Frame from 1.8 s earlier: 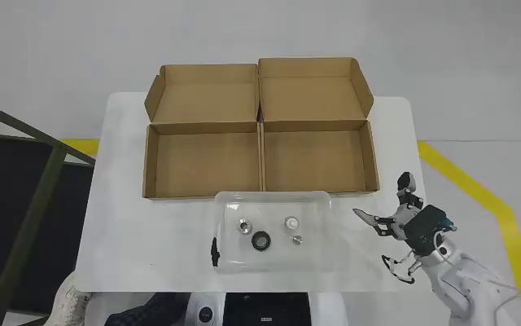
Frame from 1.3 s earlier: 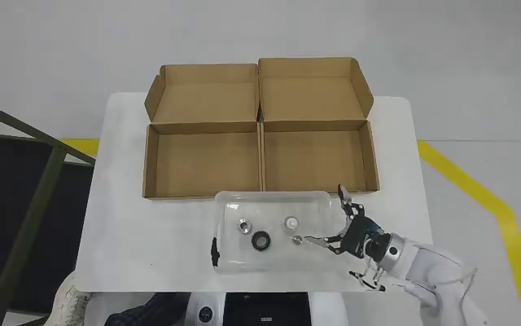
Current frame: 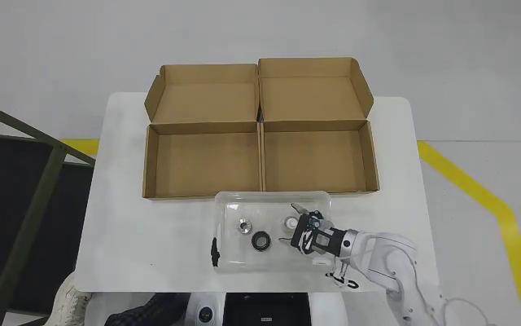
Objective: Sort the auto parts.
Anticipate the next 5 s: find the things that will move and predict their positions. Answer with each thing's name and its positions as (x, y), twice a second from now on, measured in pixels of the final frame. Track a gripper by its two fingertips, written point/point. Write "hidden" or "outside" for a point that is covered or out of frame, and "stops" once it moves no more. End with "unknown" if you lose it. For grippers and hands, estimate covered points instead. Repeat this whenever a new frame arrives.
white dropper bottle: (291, 224) (290, 224) (287, 219) (286, 201) (300, 185) (314, 170) (321, 157) (301, 152) (287, 151) (282, 154) (281, 155)
robot's right gripper: (279, 243)/(293, 205) (282, 230)/(287, 216) (277, 229)/(283, 213) (279, 203)/(286, 186) (306, 171)/(314, 155) (326, 163)/(334, 146) (311, 163)/(321, 147) (285, 157)/(297, 143) (279, 154)/(289, 142) (273, 156)/(282, 145) (267, 162)/(282, 144)

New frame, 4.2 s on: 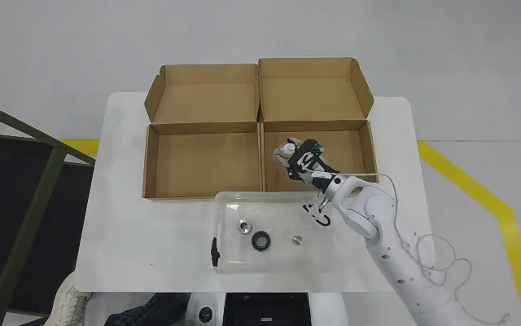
robot's right gripper: (275, 154)/(285, 143) (271, 158)/(280, 147) (263, 170)/(288, 138) (266, 179)/(297, 133) (274, 216)/(298, 160) (290, 245)/(307, 189) (295, 263)/(306, 207) (292, 256)/(299, 213) (294, 249)/(298, 221) (295, 249)/(297, 227) (290, 240)/(291, 235)

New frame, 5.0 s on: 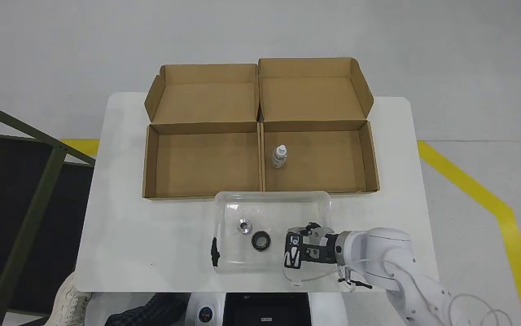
small silver-capped vial: hidden (289, 221) (290, 210) (292, 193) (295, 175) (296, 171) (302, 161) (305, 156) hidden hidden hidden
robot's right gripper: (290, 240)/(291, 235) (289, 227)/(290, 222) (288, 212)/(289, 207) (288, 194)/(290, 188) (299, 178)/(302, 172) (299, 174)/(302, 168) (300, 164)/(303, 159) (306, 156)/(309, 152) (299, 158)/(302, 154) (295, 159)/(297, 156) (291, 164)/(296, 156)

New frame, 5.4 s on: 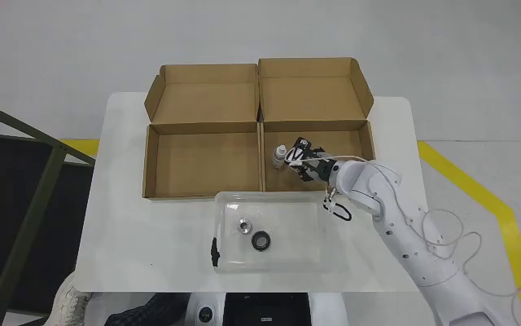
black cylindrical sleeve: (260, 240) (260, 240) (260, 240) (260, 240) (260, 240) (260, 239) (260, 239) (260, 237) (263, 233) (266, 219) (265, 207)
robot's right gripper: (288, 168)/(300, 148) (286, 185)/(308, 144) (276, 225)/(292, 176) (270, 253)/(279, 204) (265, 260)/(271, 214) (258, 257)/(261, 221) (255, 256)/(258, 224) (254, 250)/(256, 227) (257, 245)/(259, 221) (261, 232)/(266, 205) (256, 223)/(262, 194)

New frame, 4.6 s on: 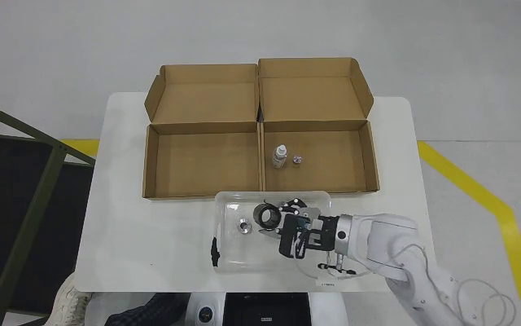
black cylindrical sleeve: (267, 216) (265, 205) (262, 195) (257, 182) (248, 170) (243, 165) hidden hidden hidden hidden (239, 172)
robot's right gripper: (260, 230)/(265, 203) (254, 222)/(260, 193) (253, 208)/(261, 180) (248, 195)/(256, 169) (239, 180)/(247, 158) (235, 177)/(243, 156) (234, 178)/(242, 158) (233, 178)/(241, 159) (232, 180)/(240, 160) (231, 181)/(240, 158) (222, 192)/(232, 156)

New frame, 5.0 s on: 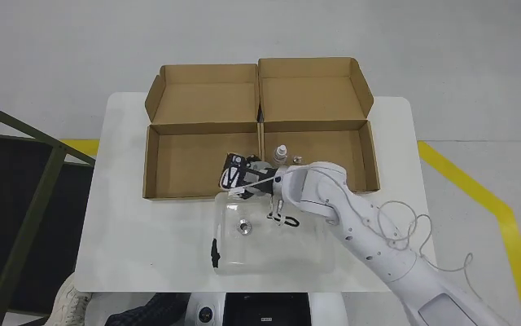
silver metal fitting: (244, 227) hidden (244, 227) (244, 227) (244, 227) hidden hidden (246, 223) (255, 207) (264, 192) (282, 175)
robot's right gripper: (222, 192)/(232, 156) (228, 229)/(236, 184) (238, 248)/(242, 203) (244, 252)/(247, 210) (240, 246)/(244, 211) (238, 239)/(240, 216) (238, 235)/(240, 220) (237, 234)/(238, 218) (239, 223)/(243, 205) (254, 198)/(261, 179) (272, 182)/(280, 163)

